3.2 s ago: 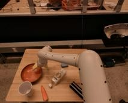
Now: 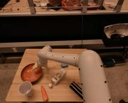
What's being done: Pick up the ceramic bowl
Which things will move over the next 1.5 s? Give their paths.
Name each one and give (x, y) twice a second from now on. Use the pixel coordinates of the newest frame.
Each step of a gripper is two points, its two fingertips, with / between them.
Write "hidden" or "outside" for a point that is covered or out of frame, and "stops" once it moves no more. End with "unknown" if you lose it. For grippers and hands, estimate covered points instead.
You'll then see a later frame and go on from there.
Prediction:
robot's right gripper: (46, 70)/(33, 71) (43, 70)/(37, 71) (40, 71)/(39, 71) (40, 68)/(39, 68)

